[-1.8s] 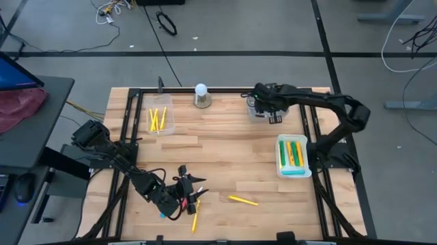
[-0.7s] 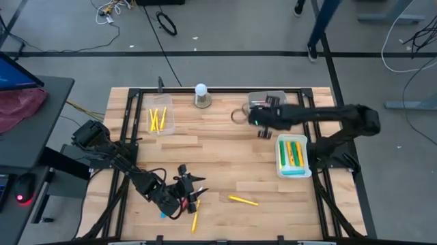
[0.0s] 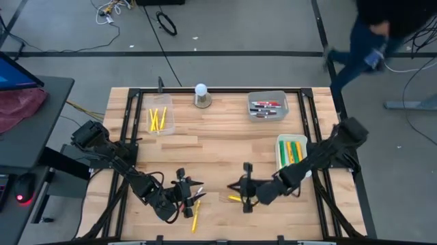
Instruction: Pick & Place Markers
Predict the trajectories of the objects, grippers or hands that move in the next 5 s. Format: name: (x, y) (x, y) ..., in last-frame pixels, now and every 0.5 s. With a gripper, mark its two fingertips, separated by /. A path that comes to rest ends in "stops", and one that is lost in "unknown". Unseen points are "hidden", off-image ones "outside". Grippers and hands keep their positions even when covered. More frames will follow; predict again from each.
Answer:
yellow highlighter: (243, 200) hidden hidden hidden (251, 195) (251, 194) (236, 195) (237, 189) (225, 189) (215, 189) (216, 188)
robot's left gripper: (204, 183)/(206, 193) (204, 183)/(206, 192) (204, 182)/(206, 192) (204, 182)/(206, 192) (205, 180)/(207, 189) (205, 180)/(207, 189) (211, 187)/(211, 197) (217, 189)/(218, 198) (217, 189)/(217, 199) (217, 189)/(217, 199) (213, 189)/(213, 198)
robot's right gripper: (228, 186)/(228, 185) (225, 204)/(225, 200) (241, 208)/(240, 197) (243, 201)/(244, 190) (255, 196)/(255, 186) (255, 193)/(255, 191) (235, 197)/(235, 197) (231, 189)/(231, 189) (234, 193)/(237, 183) (228, 194)/(230, 182) (223, 191)/(223, 185)

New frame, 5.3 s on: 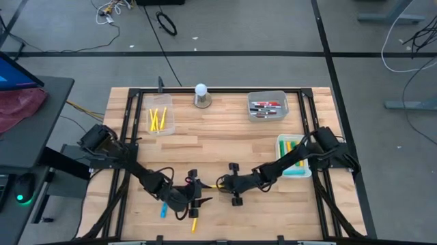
yellow highlighter: (217, 186) (218, 185) (216, 185) (216, 185) hidden hidden hidden hidden (165, 119) stops
robot's left gripper: (212, 188)/(213, 197) (213, 181)/(213, 190) (209, 179)/(210, 188) (209, 183)/(209, 184) (180, 158)/(181, 159) (147, 128)/(148, 129) (152, 120)/(154, 120) (153, 117)/(158, 120) (162, 115)/(170, 120) (173, 175)/(176, 184) (158, 198)/(162, 204)
robot's right gripper: (224, 187)/(223, 186) (224, 187)/(224, 185) (221, 187)/(221, 185) (221, 187)/(221, 185) (228, 179)/(230, 173) (225, 180)/(226, 175) (224, 180)/(226, 175) stops

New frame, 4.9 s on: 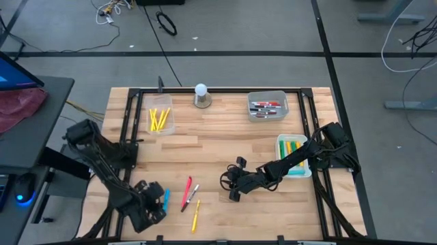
blue marker: (165, 203) (165, 203) (167, 202) (175, 186) (196, 189) (201, 188) (201, 187) (208, 182) (252, 166) hidden hidden
robot's left gripper: (158, 198)/(162, 205) (159, 197)/(164, 204) (165, 198)/(169, 202) (173, 182)/(175, 185) (204, 185)/(204, 189) (206, 183)/(206, 187) (206, 183)/(207, 186) (206, 177)/(208, 189) stops
robot's right gripper: (221, 181)/(223, 175) (221, 181)/(223, 175) (221, 181)/(223, 175) (219, 181)/(221, 176) (213, 189)/(213, 178) (212, 193)/(212, 183) (212, 187)/(212, 185) (214, 186)/(214, 185) (248, 173)/(248, 171) (291, 151)/(291, 149) (295, 146)/(296, 145)

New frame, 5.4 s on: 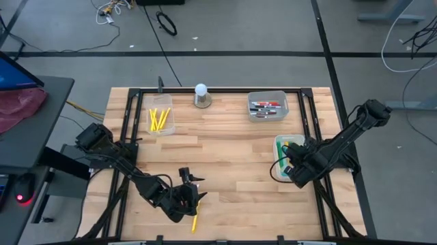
grey marker with black cap: (190, 198) (190, 198) (190, 198) (190, 198) (190, 198) (190, 198) (190, 197) (201, 195) (211, 195) (216, 197) (216, 195)
robot's left gripper: (205, 179)/(207, 192) (204, 179)/(207, 192) (194, 180)/(197, 192) (181, 189)/(185, 201) (191, 192)/(195, 201) (194, 189)/(197, 195) (195, 188)/(197, 191) (203, 193)/(204, 195) (221, 190)/(221, 192) (225, 191)/(225, 194) (224, 190)/(225, 195)
robot's right gripper: (291, 155)/(293, 152) (286, 162)/(292, 154) (249, 181)/(250, 172) (225, 193)/(225, 184) (223, 193)/(223, 185) (223, 193)/(223, 184) (223, 193)/(223, 184) (223, 193)/(224, 184) (217, 196)/(217, 187) (207, 207)/(205, 195) (205, 200)/(205, 199)

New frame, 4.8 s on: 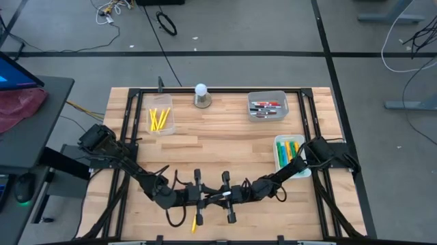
grey marker with black cap: (216, 197) (216, 193) (244, 177) hidden hidden hidden (262, 111) hidden hidden (263, 110) (263, 110)
robot's left gripper: (224, 192)/(225, 195) (219, 188)/(220, 197) (201, 180)/(205, 188) (202, 174)/(206, 182) (202, 174)/(206, 182) (202, 174)/(206, 182) (202, 174)/(206, 182) (202, 174)/(205, 182) (184, 187)/(186, 196) (182, 185)/(184, 192) (189, 183)/(190, 189)
robot's right gripper: (206, 203)/(205, 198) (209, 194)/(209, 192) (235, 171)/(236, 169) (244, 127)/(244, 125) (269, 104)/(270, 103) (271, 111)/(271, 108) (274, 108)/(276, 103) (266, 102)/(268, 99) (236, 146)/(236, 144) (229, 187)/(228, 185) (216, 192)/(216, 189)

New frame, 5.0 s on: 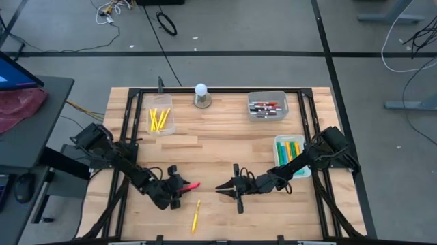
pink highlighter: (185, 189) (187, 180) (167, 132) (165, 126) (162, 121) (163, 120) hidden (163, 120) stops
robot's left gripper: (189, 183)/(190, 189) (192, 179)/(192, 181) (172, 129)/(173, 130) (157, 111)/(159, 111) (158, 116)/(160, 116) (158, 113)/(166, 115) (188, 136)/(193, 142) (189, 195)/(189, 205) (201, 209)/(199, 220) (202, 212)/(200, 226) (197, 201)/(199, 214)

